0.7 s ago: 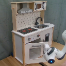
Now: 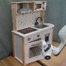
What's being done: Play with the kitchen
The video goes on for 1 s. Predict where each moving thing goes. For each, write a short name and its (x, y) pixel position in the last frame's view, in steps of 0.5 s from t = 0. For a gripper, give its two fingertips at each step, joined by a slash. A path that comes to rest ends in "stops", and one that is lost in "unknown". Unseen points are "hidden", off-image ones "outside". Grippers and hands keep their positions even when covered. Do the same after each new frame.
white toy oven door with window: (35, 52) (34, 51) (33, 50)
gripper: (42, 43)/(42, 48) (41, 41)/(40, 45) (40, 40)/(40, 45)

